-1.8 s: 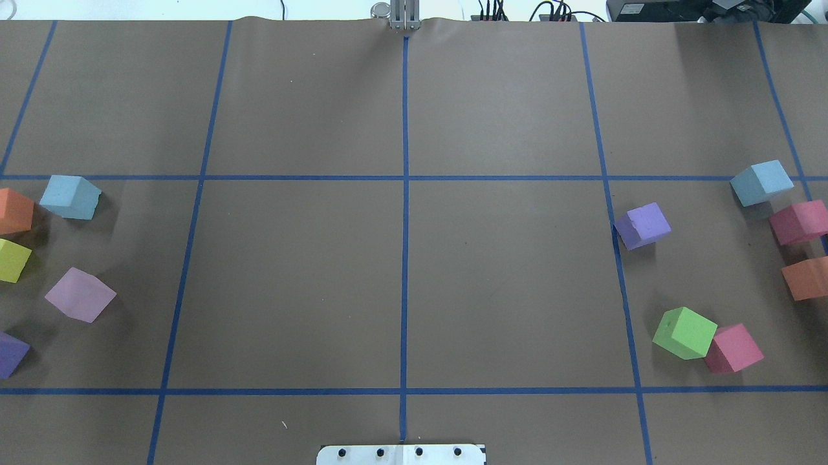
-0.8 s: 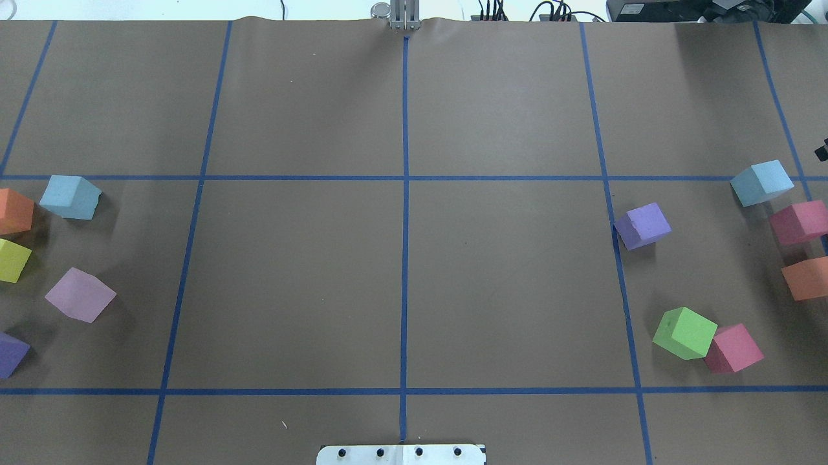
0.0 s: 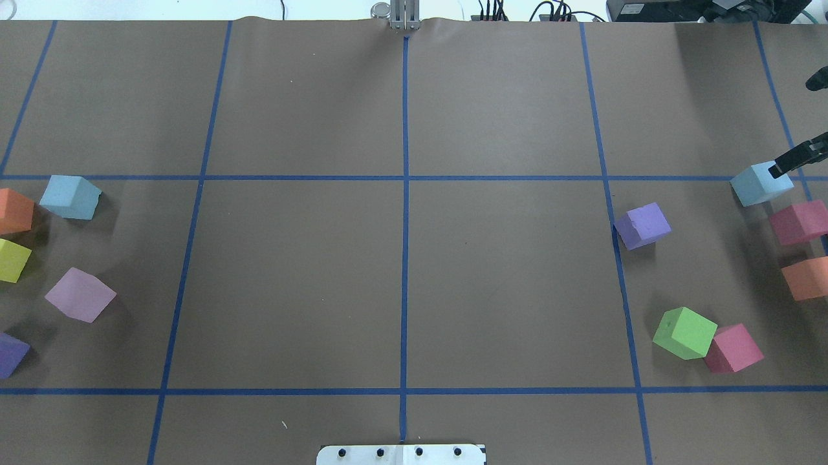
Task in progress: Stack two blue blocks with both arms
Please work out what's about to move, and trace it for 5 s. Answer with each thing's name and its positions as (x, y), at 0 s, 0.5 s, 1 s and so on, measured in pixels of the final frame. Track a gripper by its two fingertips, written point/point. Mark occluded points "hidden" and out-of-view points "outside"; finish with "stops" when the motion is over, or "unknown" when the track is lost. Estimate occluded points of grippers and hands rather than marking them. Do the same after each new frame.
light blue block: (761, 183) (761, 183) (761, 183) (761, 183) (761, 183) (758, 183) (748, 174) (711, 139) (648, 120) (530, 177) (454, 242)
robot's right gripper: (775, 173)/(815, 158) (765, 178)/(802, 162) (754, 178)/(791, 161) (751, 181)/(788, 164) (748, 184)/(784, 167) (745, 186)/(773, 173) (738, 180)/(760, 170) (718, 137)/(742, 128) (629, 112)/(659, 109) (508, 171)/(539, 171) (437, 246)/(468, 249)

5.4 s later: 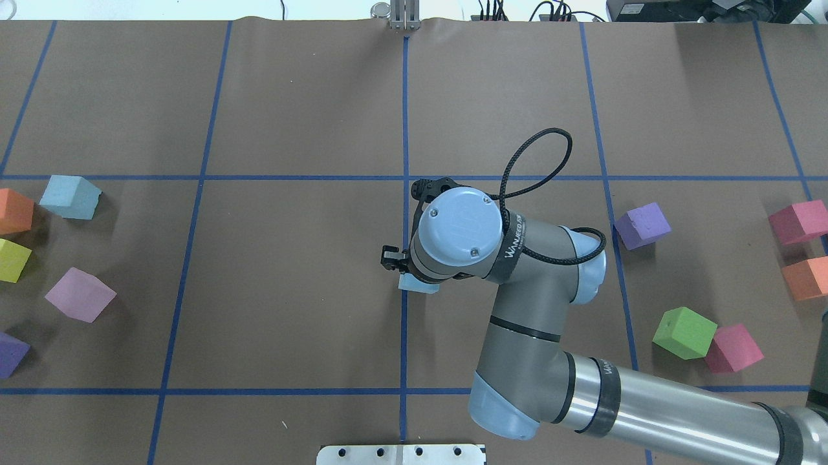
light blue block: (420, 273) (416, 264) (419, 256) (409, 252) stops
robot's left gripper: outside outside outside outside outside outside outside outside outside/(37, 108) (12, 134)/(57, 140) (22, 143)/(67, 146)
robot's right gripper: (407, 268)/(438, 272) (400, 265)/(430, 266) (405, 256)/(434, 256) (394, 252)/(425, 252) (390, 249)/(423, 250) (384, 245)/(431, 245) (456, 161)/(505, 161) (640, 68)/(690, 71) outside outside outside

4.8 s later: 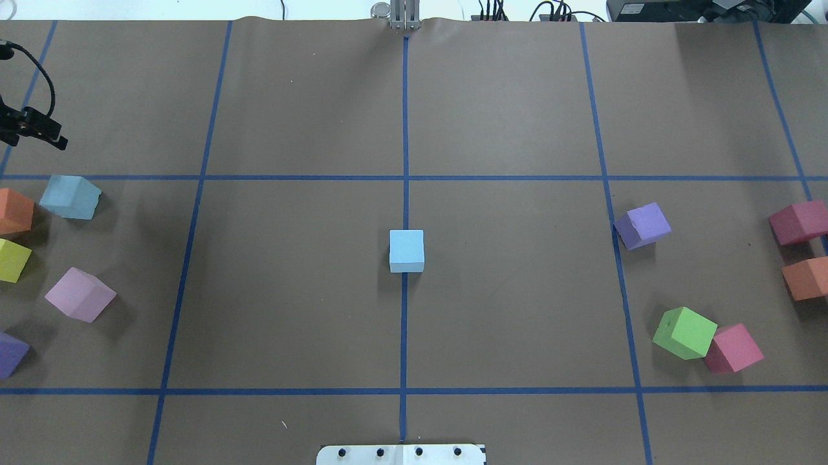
light blue block: (70, 198) (70, 198) (70, 198) (70, 198) (69, 198) (72, 197) (79, 196) (85, 194) (121, 179) (184, 151) (297, 198)
robot's left gripper: (18, 141)/(63, 145) (34, 150)/(78, 154) (43, 162)/(86, 168) (41, 180)/(84, 186) (44, 192)/(85, 199) (58, 198)/(98, 205) (65, 200)/(99, 206) (73, 198)/(102, 203) (96, 186)/(124, 190) (162, 146)/(196, 144) (288, 203)/(324, 198)

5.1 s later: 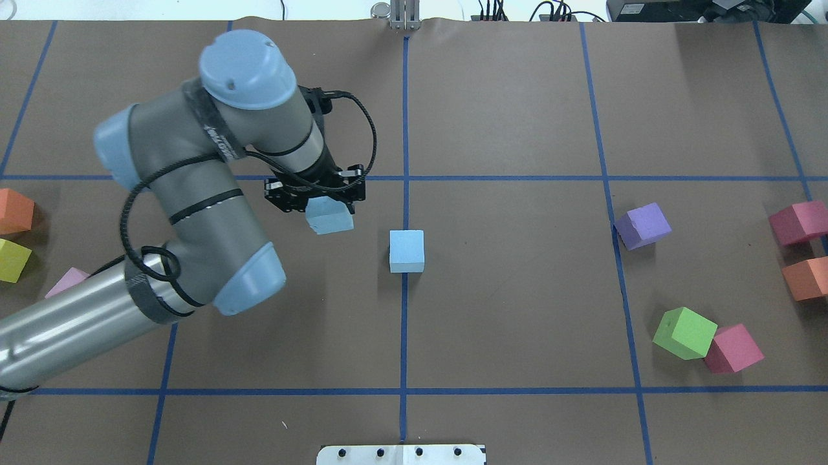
light blue block: (329, 213) (393, 227) (409, 239) (410, 243) (408, 242) stops
robot's left gripper: (312, 213)/(348, 208) (377, 228)/(412, 224) (392, 243)/(426, 242) (393, 245)/(427, 245) (392, 242)/(426, 243) (389, 241)/(423, 242) (382, 242)/(419, 244) (378, 240)/(429, 241) (358, 205)/(416, 204) (143, 87)/(205, 97) outside/(2, 54)

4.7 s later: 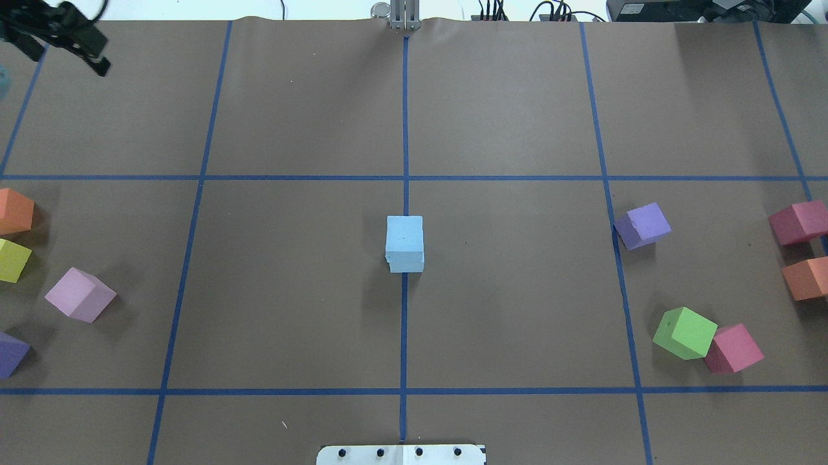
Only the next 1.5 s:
robot's left gripper: (42, 56)/(103, 71) outside outside outside

